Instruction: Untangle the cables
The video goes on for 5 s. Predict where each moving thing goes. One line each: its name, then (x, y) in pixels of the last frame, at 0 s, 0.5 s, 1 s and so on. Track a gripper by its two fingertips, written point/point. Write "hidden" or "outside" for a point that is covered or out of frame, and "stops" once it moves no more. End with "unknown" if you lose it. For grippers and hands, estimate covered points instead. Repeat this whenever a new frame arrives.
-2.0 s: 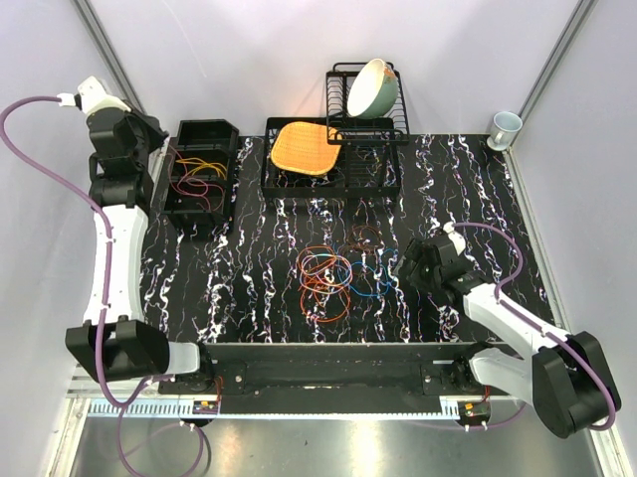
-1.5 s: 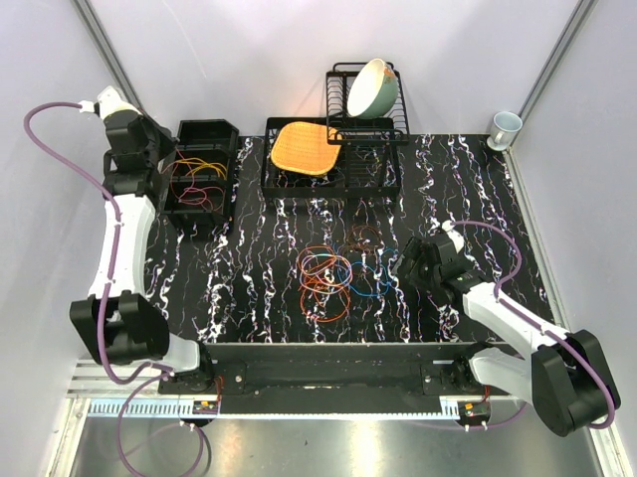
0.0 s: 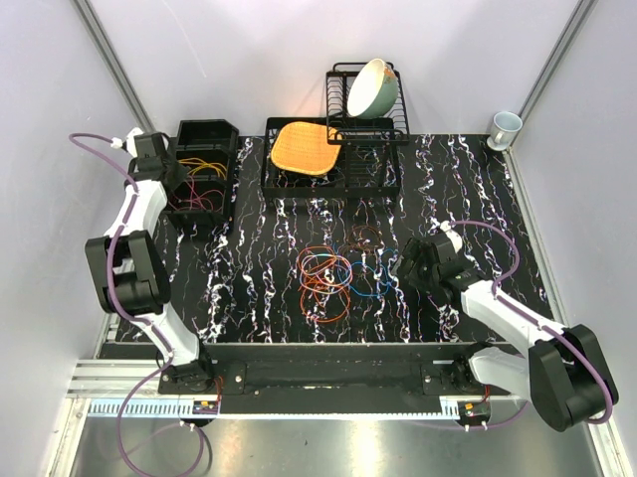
orange cable: (323, 282) (323, 282) (323, 282) (323, 282) (323, 282) (323, 282) (323, 282) (323, 282) (326, 285) (337, 271) (310, 267)
blue cable: (360, 273) (360, 273) (360, 273) (360, 273) (360, 273) (360, 273) (360, 273) (360, 273) (362, 273) (368, 266) (342, 265)
white cable: (326, 273) (326, 273) (326, 273) (326, 273) (326, 273) (326, 273) (326, 273) (326, 274) (326, 277) (339, 257) (313, 262)
left gripper: (188, 176)/(186, 179) (203, 181)/(199, 185) (201, 175)/(185, 196) (222, 160)/(204, 178) (274, 204)/(255, 221) (317, 249)/(297, 260) (335, 265)/(315, 273) (337, 267)/(322, 272) (332, 269)/(326, 271) (335, 244)/(331, 245) (342, 237)/(321, 241)

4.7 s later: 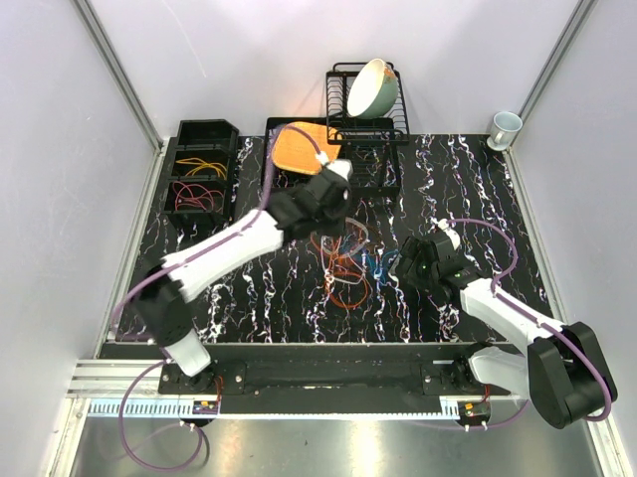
orange cable: (341, 264) (297, 268) (289, 271) (289, 270) (291, 265) (295, 248) (300, 219) (331, 203) (333, 188) (313, 201) (289, 223)
blue cable: (370, 263) (330, 265) (329, 252) (329, 251) (329, 252) (328, 254) (324, 258) (325, 262) (323, 263) (320, 262) (317, 261)
white cable: (344, 248) (299, 268) (290, 271) (290, 271) (292, 267) (299, 260) (318, 258) (329, 262) stops
left gripper: (336, 233)/(332, 234) (344, 238)/(317, 244) (316, 265)/(292, 267) (309, 244)/(294, 245) (306, 228)/(302, 228) (307, 201)/(305, 202) (317, 152)/(315, 156) (336, 144)/(335, 148) (339, 127)/(338, 131) (321, 124)/(320, 128) (300, 127)/(299, 131)
right gripper: (391, 271)/(403, 282) (391, 271)/(403, 282) (391, 271)/(403, 282) (391, 271)/(403, 282) (387, 270)/(401, 281) (368, 256)/(386, 270) (342, 229)/(359, 250) (329, 227)/(349, 244) (324, 235)/(342, 249) (328, 237)/(345, 252) (335, 237)/(351, 254)

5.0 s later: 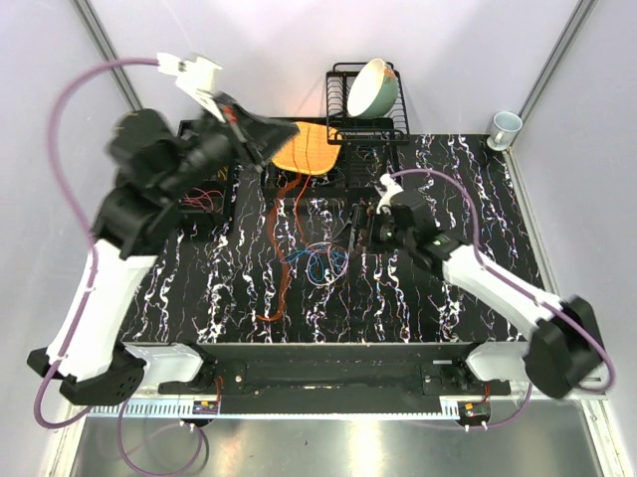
orange cable: (288, 224) (323, 221) (316, 224) (325, 217) (324, 220) (351, 181) (384, 191) (364, 209) (358, 223) (361, 226) (357, 231)
left gripper: (299, 127)/(298, 131) (312, 148)/(311, 151) (314, 144)/(313, 147) (317, 142)/(316, 145) (318, 145)/(317, 149) (320, 207)/(305, 224) (340, 229)/(320, 247) (304, 193)/(316, 223) (311, 193)/(325, 227) (323, 200)/(332, 228) (324, 201)/(326, 217)
right gripper: (335, 237)/(351, 254) (333, 223)/(354, 243) (310, 204)/(334, 221) (304, 202)/(327, 216) (308, 195)/(315, 201) (334, 136)/(337, 140) (358, 119)/(360, 123) (337, 161)/(339, 165) (322, 186)/(324, 190) (319, 192)/(321, 197) (319, 190)/(321, 205)

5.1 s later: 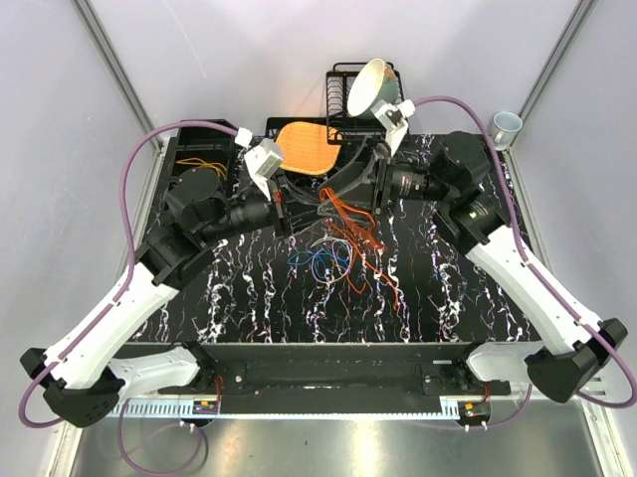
orange cable: (356, 233) (282, 180) (241, 161) (209, 123) (207, 114) (207, 95) (205, 98) (206, 113) (207, 131) (207, 135) (203, 135)
left gripper: (324, 202)/(324, 215) (269, 152)/(266, 156) (229, 140)/(226, 143) (204, 117)/(201, 120) (205, 96)/(202, 99) (206, 85)/(203, 88) (201, 92)/(198, 95) (203, 109)/(200, 112) (205, 127)/(202, 130) (209, 124)/(197, 128) (217, 112)/(189, 120)
right gripper: (320, 190)/(321, 207) (330, 207)/(349, 226) (345, 249)/(356, 261) (349, 260)/(362, 275) (346, 256)/(358, 271) stops

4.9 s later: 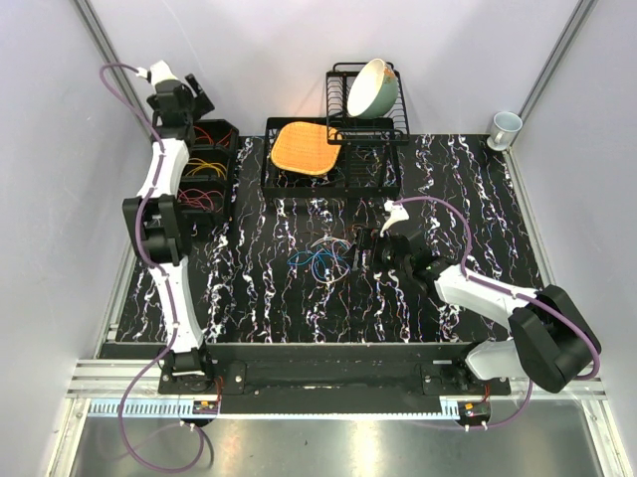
blue cable: (320, 262) (320, 262) (320, 262) (320, 262) (320, 262) (320, 262) (320, 262) (323, 258) (330, 223) (324, 244) (328, 221)
left gripper: (212, 107)/(183, 115) (243, 138)/(218, 148) (280, 195)/(256, 202) (307, 247)/(285, 250) (321, 265)/(301, 266) (326, 261)/(307, 263) (318, 261)/(309, 262) (316, 258)/(312, 259) (320, 224)/(316, 225) (318, 243)/(314, 244) (312, 218)/(309, 219)

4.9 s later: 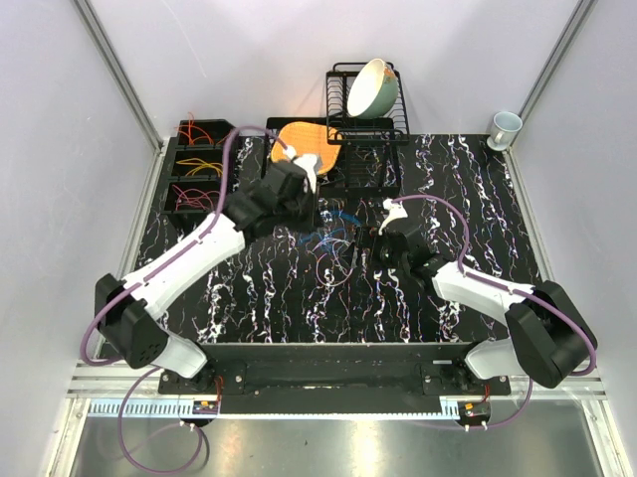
blue cable: (329, 230) (317, 175) (288, 188) (259, 202) (227, 202) (232, 220) (237, 237) (240, 250) stops
left gripper: (316, 229)/(312, 230) (295, 167)/(292, 170) (271, 171)/(268, 174) (246, 176)/(243, 179) (223, 179)/(220, 182) (225, 197)/(222, 199) (227, 214)/(224, 217) (230, 230)/(223, 234) (232, 240)/(215, 251) (241, 247)/(221, 256) (239, 255)/(222, 265)

